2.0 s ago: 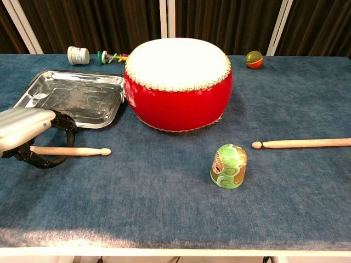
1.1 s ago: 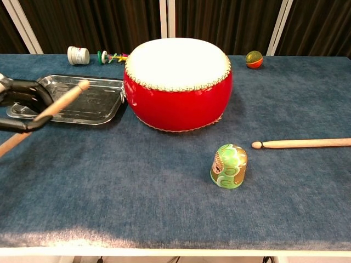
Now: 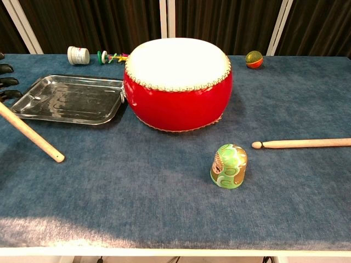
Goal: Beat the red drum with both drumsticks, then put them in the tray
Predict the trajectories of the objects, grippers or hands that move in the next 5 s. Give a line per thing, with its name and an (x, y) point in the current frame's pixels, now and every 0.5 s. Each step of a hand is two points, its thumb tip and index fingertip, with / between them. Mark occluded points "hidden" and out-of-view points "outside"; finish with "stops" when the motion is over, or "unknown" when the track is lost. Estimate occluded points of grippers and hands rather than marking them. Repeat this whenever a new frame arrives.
plain wooden drumstick: (25, 129) (27, 109) (29, 101) (36, 97) (47, 97) (42, 87) (34, 76) (33, 81) (29, 74) (32, 74) (32, 82)
wooden drumstick with black ring: (308, 143) (308, 143) (308, 143) (308, 143) (308, 143) (308, 143) (308, 143) (308, 142) (306, 117) (318, 74) (310, 83)
left robot hand: (0, 79)/(4, 56) (47, 88)/(45, 80) (71, 111)/(66, 106) (83, 132)/(72, 123) (79, 126)/(67, 117) (57, 104)/(45, 92) (41, 89)/(29, 80) (39, 95)/(29, 84) (33, 92)/(22, 79) (37, 92)/(26, 80) (38, 98)/(27, 87)
right robot hand: outside outside outside outside outside (296, 146)/(290, 133) (290, 147)/(285, 136) (285, 148)/(281, 139) (290, 113)/(288, 103) (326, 57)/(311, 61) (320, 43)/(308, 43)

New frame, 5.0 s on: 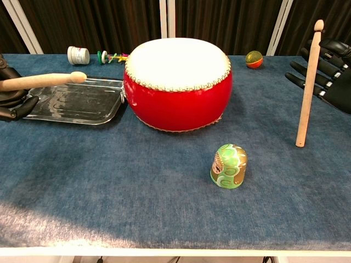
plain wooden drumstick: (32, 82) (31, 85) (33, 89) (33, 92) (35, 91) (40, 80) (76, 44) (119, 35) (119, 18) (122, 43) (120, 35)
wooden drumstick with black ring: (310, 83) (308, 84) (323, 85) (329, 100) (315, 103) (322, 63) (302, 29) (250, 9) (233, 28) (222, 0) (229, 14)
left robot hand: (38, 98)/(27, 87) (36, 101)/(25, 89) (39, 104)/(27, 91) (41, 107)/(30, 93) (45, 106)/(34, 92) (51, 93)/(42, 80) (82, 58)/(74, 47) (115, 49)/(110, 36) (112, 35)/(109, 20) (112, 58)/(112, 44) (110, 51)/(107, 36)
right robot hand: (320, 43)/(308, 43) (315, 57)/(302, 55) (309, 90)/(308, 88) (300, 107)/(305, 101) (290, 108)/(288, 101) (292, 79)/(295, 69) (290, 45)/(291, 30) (254, 22)/(252, 9) (239, 38)/(231, 24) (230, 12)/(227, 2) (233, 25)/(227, 10)

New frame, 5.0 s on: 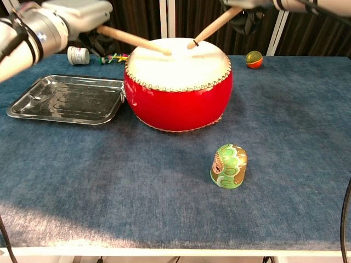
plain wooden drumstick: (120, 35) (118, 35) (111, 31) (82, 14) (41, 42) (50, 72) (59, 90) (57, 97) stops
wooden drumstick with black ring: (229, 14) (232, 8) (230, 12) (226, 21) hidden hidden (282, 0) (266, 0) hidden hidden hidden
left robot hand: (110, 51)/(107, 36) (109, 52)/(107, 36) (104, 49)/(102, 34) (79, 36)/(76, 23) (41, 58)/(34, 45) (49, 84)/(46, 71) (54, 96)/(58, 76) (49, 85)/(55, 50) (80, 39)/(85, 18) (105, 10)/(103, 2) outside
right robot hand: (233, 25)/(227, 10) (236, 20)/(232, 5) (235, 22)/(232, 8) (230, 31)/(225, 15) outside outside (304, 7)/(301, 0) (283, 8)/(280, 1) outside (214, 1)/(211, 0) (203, 7)/(200, 1)

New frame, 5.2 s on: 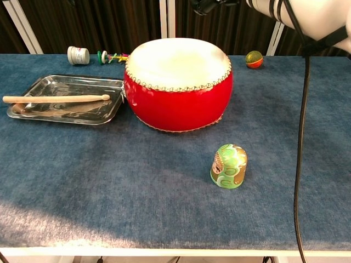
wooden drumstick with black ring: hidden (195, 0) (183, 0) (170, 0) (163, 1) (168, 1) (172, 0) (170, 2) (162, 6) (145, 12) (112, 4)
right robot hand: (196, 11)/(193, 2) (182, 19)/(179, 7) (171, 19)/(168, 8) (162, 23)/(159, 11) (160, 26)/(157, 14) (164, 24)/(160, 12) (166, 21)/(163, 11) (162, 25)/(165, 14) (159, 32)/(167, 10) (179, 28)/(185, 0) (241, 11)/(246, 0)

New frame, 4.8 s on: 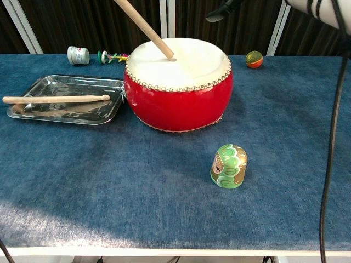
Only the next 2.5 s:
wooden drumstick with black ring: (132, 13) (77, 13) (45, 48) (60, 84) (69, 86) (69, 86)
right robot hand: (207, 19)/(213, 0) (273, 8)/(278, 0) (297, 11)/(302, 0) (301, 15)/(307, 0) (324, 38)/(336, 15) outside

